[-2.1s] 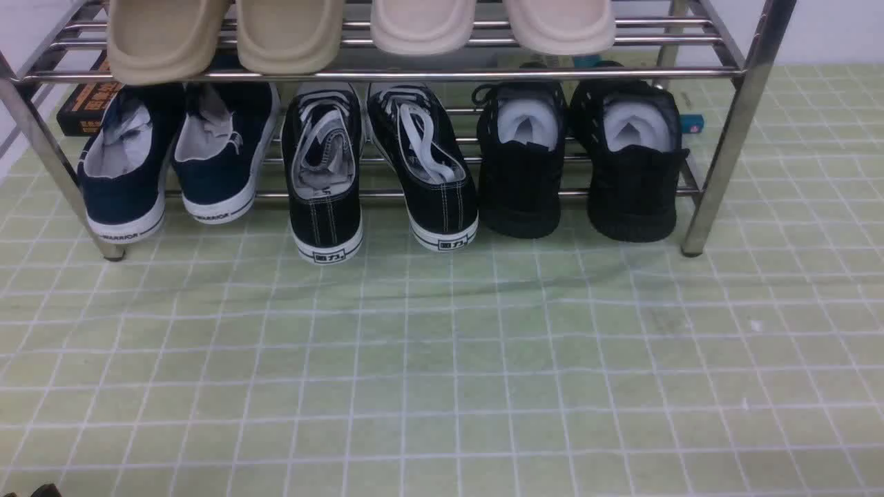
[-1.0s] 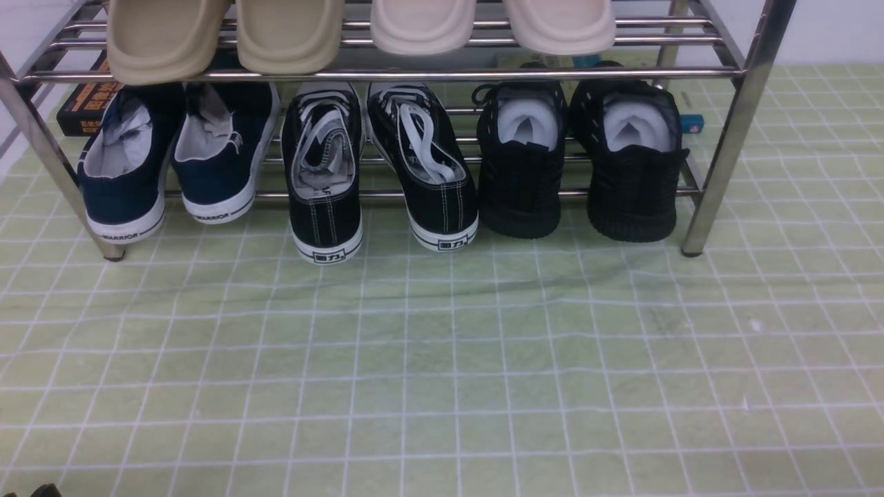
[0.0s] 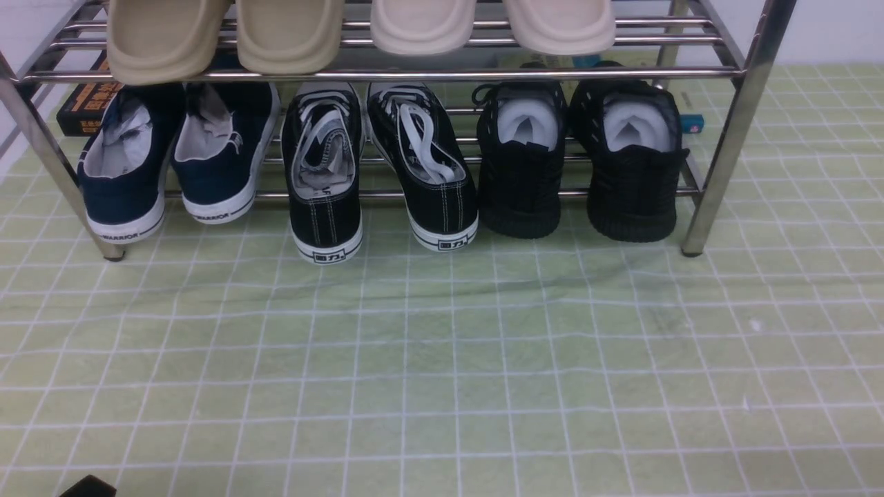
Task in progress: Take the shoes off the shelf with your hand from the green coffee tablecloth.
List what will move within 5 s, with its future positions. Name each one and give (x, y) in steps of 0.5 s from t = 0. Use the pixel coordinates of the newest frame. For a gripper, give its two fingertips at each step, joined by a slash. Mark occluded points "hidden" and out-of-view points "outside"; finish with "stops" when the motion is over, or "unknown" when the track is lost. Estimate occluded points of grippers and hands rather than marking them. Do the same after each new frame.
navy slip-on shoe: (134, 149) (134, 149) (134, 149) (134, 149) (134, 149) (134, 149) (134, 149) (134, 149) (131, 152) (99, 165) (51, 213)
robot's left gripper: outside/(94, 494) (77, 488)/(84, 471) (13, 441)/(13, 441) (24, 244)/(61, 230) (83, 177)/(131, 162) (125, 159)/(168, 151) (118, 146)/(162, 143) (118, 151)/(161, 152) (145, 159)/(164, 159) (108, 145)/(113, 145) outside

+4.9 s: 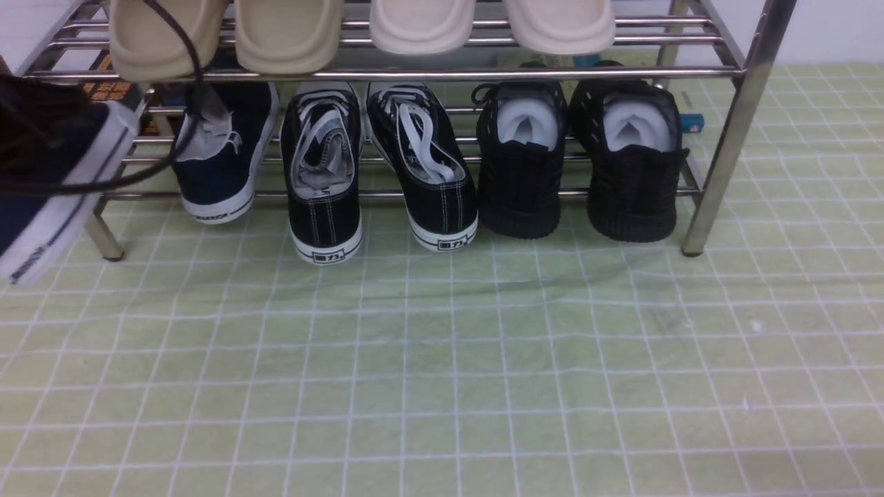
navy slip-on shoe: (46, 182) (74, 336) (208, 363) (298, 387) (356, 413) stops
robot's left gripper: (6, 149)/(13, 148) (30, 326)/(37, 325) (223, 313)/(228, 313) (369, 382)/(375, 384) (386, 421)/(407, 425) (264, 325)/(290, 328) (16, 256)/(17, 256) (92, 201)/(129, 184) (124, 163)/(168, 140) (150, 179)/(188, 153) (176, 173)/(179, 171)

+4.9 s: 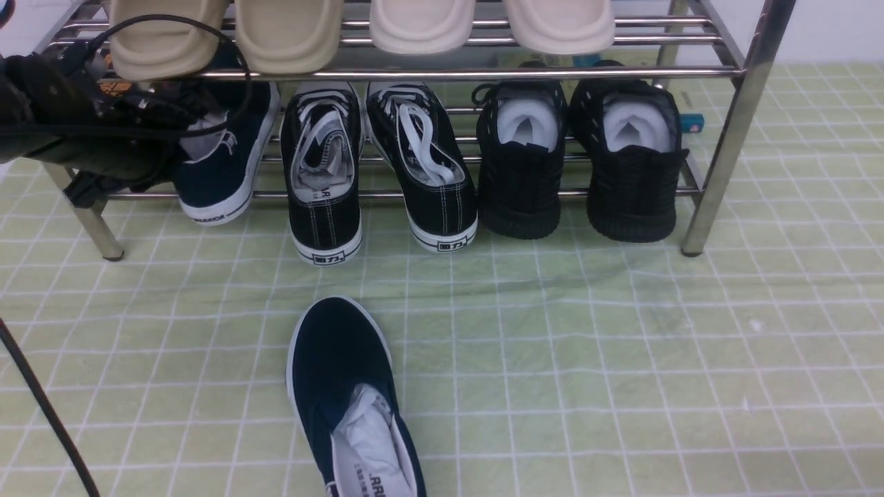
navy slip-on shoe: (224, 139) (200, 196) (58, 218) (150, 299) (232, 334) (319, 321) (434, 339) (548, 358) (528, 378) (508, 399) (500, 407)
robot's left gripper: (174, 171)/(184, 164) (140, 213)/(143, 211) outside (68, 375)/(73, 371) (114, 400)/(118, 396) (310, 359)/(314, 356) (413, 373)/(418, 370) (505, 387)/(516, 377) (443, 432)/(454, 419) (503, 405)/(525, 385) (503, 403)/(536, 397)

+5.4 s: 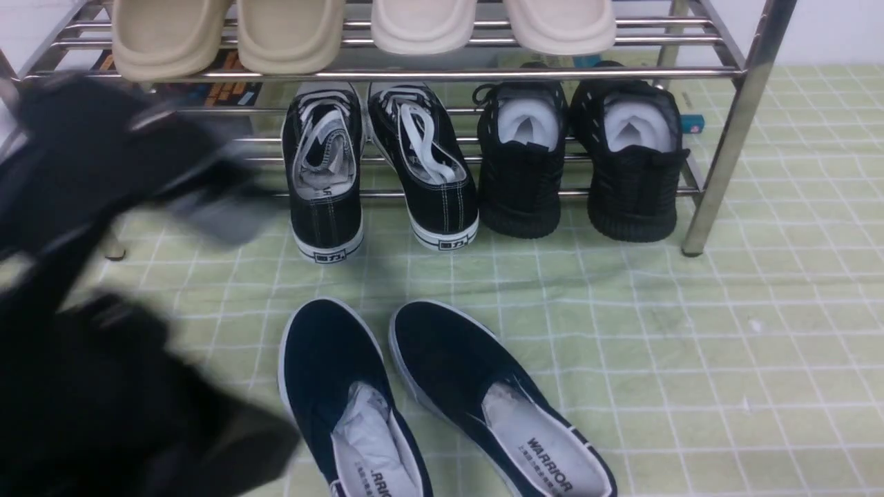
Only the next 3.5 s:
robot's left gripper: (292, 431)/(292, 431) (315, 429)/(315, 429) (309, 488)/(311, 490) outside outside outside stops

